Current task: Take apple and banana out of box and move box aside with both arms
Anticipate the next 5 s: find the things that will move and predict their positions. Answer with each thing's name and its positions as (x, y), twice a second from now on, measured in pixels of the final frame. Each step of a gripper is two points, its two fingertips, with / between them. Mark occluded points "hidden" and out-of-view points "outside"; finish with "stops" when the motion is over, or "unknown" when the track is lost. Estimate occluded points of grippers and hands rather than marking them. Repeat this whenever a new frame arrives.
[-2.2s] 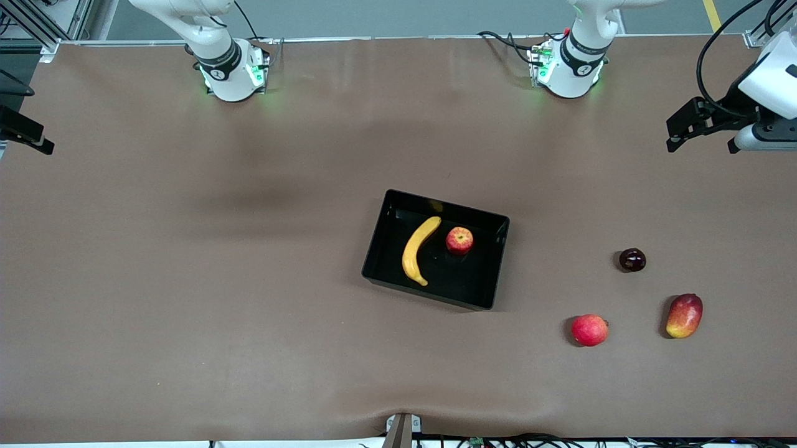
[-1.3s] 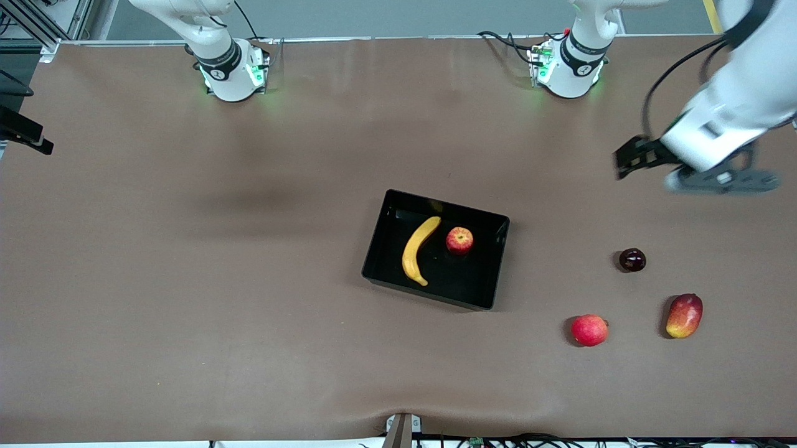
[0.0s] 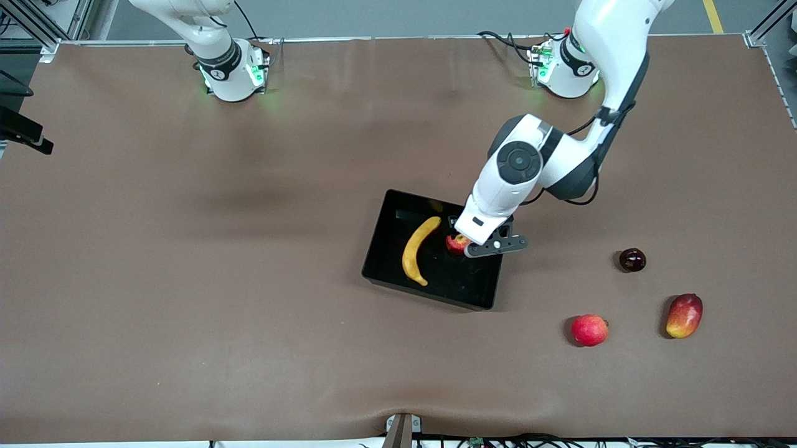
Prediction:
red-yellow apple: (460, 240) (460, 240) hidden (464, 250) (524, 270) (574, 286) (588, 290) (597, 292) (603, 293) stops
robot's left gripper: (452, 236)/(487, 231) (445, 241)/(477, 237) (445, 239)/(476, 236) (450, 248)/(475, 245) (491, 264)/(522, 260) (568, 280)/(598, 279) (575, 286)/(603, 284) (583, 286)/(610, 290) (592, 285)/(618, 291) (590, 288)/(616, 293) (594, 290)/(628, 296)

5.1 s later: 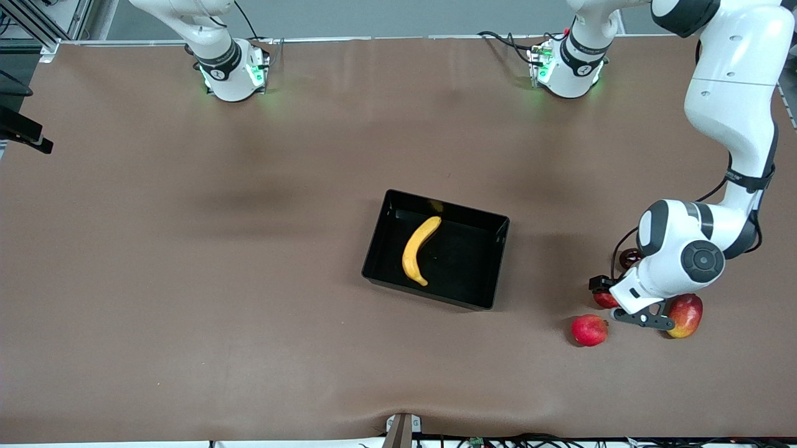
yellow banana: (418, 250) (418, 250) (418, 250) (418, 250) (415, 250) (410, 249) (416, 252) (417, 265) (433, 282) (450, 300) (517, 315)
black box: (436, 249) (436, 249) (436, 249) (436, 249) (436, 249) (436, 249) (436, 249) (436, 251) (436, 263) (436, 276) (436, 277)
robot's left gripper: (595, 290)/(629, 297) (579, 288)/(618, 291) (498, 264)/(535, 264) (420, 230)/(456, 233) (403, 232)/(436, 236) (395, 227)/(426, 234) (402, 232)/(418, 236) (405, 246)/(417, 250) (422, 270)/(435, 274) (434, 277)/(449, 280) (498, 285)/(513, 290)
robot's right gripper: outside/(50, 149) outside/(50, 149) outside/(49, 149) outside/(49, 149) outside/(51, 151) (16, 160)/(67, 159) (35, 176)/(81, 176) (30, 177)/(77, 177) (70, 174)/(117, 170) (160, 194)/(202, 191) (249, 224)/(289, 223)

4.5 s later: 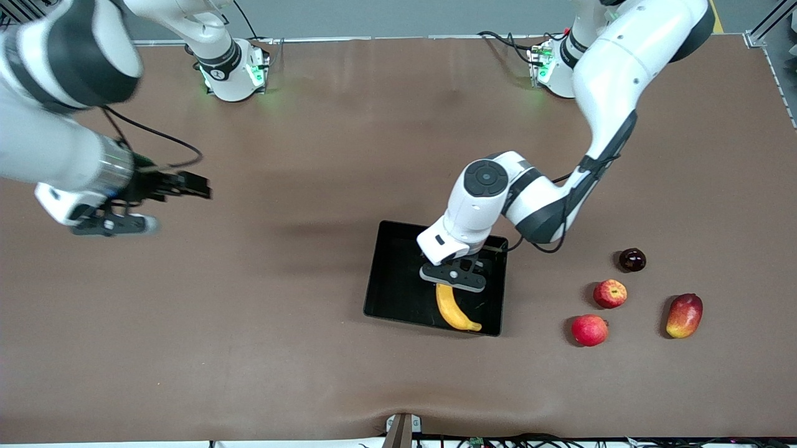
yellow banana: (452, 301) (523, 317) (588, 328) (628, 328) (640, 326) stops
black box: (436, 277) (436, 277) (436, 277) (436, 277) (434, 278) (416, 283) (360, 288) (270, 275) (199, 264) (172, 258) (169, 255)
robot's left gripper: (436, 276)/(450, 280) (506, 286)/(521, 292) (580, 294)/(595, 303) (637, 295)/(649, 307) (649, 294)/(659, 306) (646, 295)/(656, 307) (644, 295)/(655, 306) (643, 300)/(654, 310) (638, 298)/(658, 315) (641, 299)/(674, 323) (648, 289)/(685, 311)
robot's right gripper: (167, 197)/(209, 194) (257, 227)/(297, 226) (329, 245)/(364, 246) (364, 244)/(396, 247) (375, 251)/(384, 251) (362, 256)/(365, 256) (292, 255)/(295, 256) (209, 246)/(211, 247) (121, 245)/(123, 245) (109, 238)/(110, 238) (113, 235)/(121, 235)

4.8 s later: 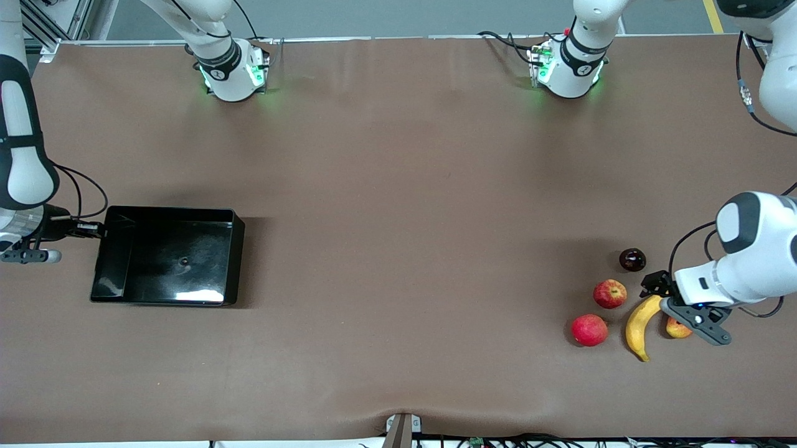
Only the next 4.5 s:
robot's left gripper: (644, 295)/(678, 319) (653, 279)/(696, 297) (657, 253)/(709, 261) (652, 245)/(707, 249) (655, 242)/(710, 245) (661, 235)/(717, 239) (656, 232)/(711, 235) (674, 210)/(729, 207) (673, 181)/(728, 176) (676, 149)/(730, 149)
robot's right gripper: (109, 236)/(111, 236) (102, 243)/(121, 242) (64, 281)/(102, 270) (79, 256)/(123, 247) (34, 182)/(84, 173) (26, 128)/(77, 121) (22, 138)/(74, 135) (15, 140)/(69, 136) stops

